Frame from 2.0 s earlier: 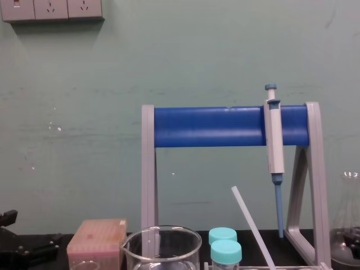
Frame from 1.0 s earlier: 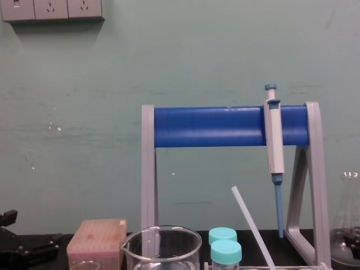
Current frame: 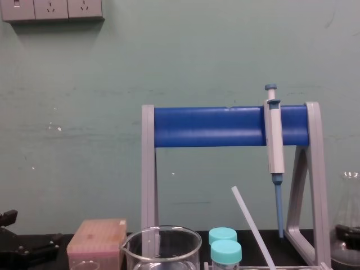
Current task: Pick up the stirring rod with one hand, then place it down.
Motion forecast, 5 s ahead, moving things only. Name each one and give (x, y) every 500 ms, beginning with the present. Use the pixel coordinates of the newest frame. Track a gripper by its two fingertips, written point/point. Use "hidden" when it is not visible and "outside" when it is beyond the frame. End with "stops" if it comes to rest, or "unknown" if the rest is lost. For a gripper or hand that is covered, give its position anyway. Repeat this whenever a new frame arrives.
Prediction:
white stirring rod: (267, 256) (267, 256) (267, 256) (267, 256) (267, 256) (267, 256) (266, 256) (269, 237) (277, 191) (302, 131) (312, 120)
right black gripper: (338, 232)/(359, 221) (289, 210)/(320, 199) (245, 216)/(273, 202) (222, 220)/(251, 206) (219, 222)/(245, 208) (224, 220)/(242, 209) (231, 217)/(240, 212) (240, 193)/(245, 191) (255, 140)/(260, 138) (286, 81)/(291, 78) (296, 70)/(301, 68)

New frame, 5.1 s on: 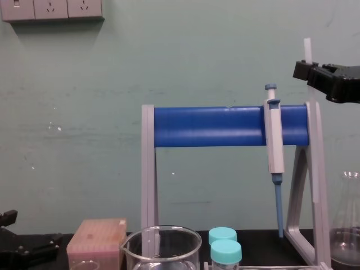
white stirring rod: (313, 120) (310, 124) (306, 128) (305, 130) (305, 131) (304, 132) (302, 133) (291, 154) (285, 189) (274, 213) (271, 243)
right black gripper: (297, 71)/(301, 68) (294, 74)/(298, 72) (290, 78)/(295, 75) (288, 80)/(293, 77) (288, 81)/(292, 78) (287, 82)/(292, 80) (286, 84)/(290, 81) (274, 100)/(279, 97) (268, 136)/(272, 133) (254, 160)/(258, 156) (248, 194)/(253, 191)

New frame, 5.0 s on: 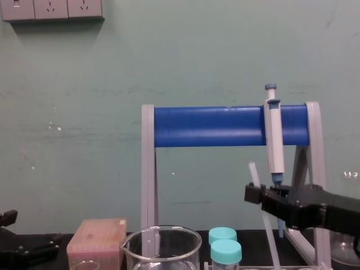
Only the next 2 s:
white stirring rod: (271, 243) (275, 254) (273, 253) (269, 256) (265, 258)
right black gripper: (248, 194)/(253, 191) (247, 207)/(251, 204) (246, 209)/(251, 205) (255, 211)/(272, 201) (264, 213)/(292, 198)

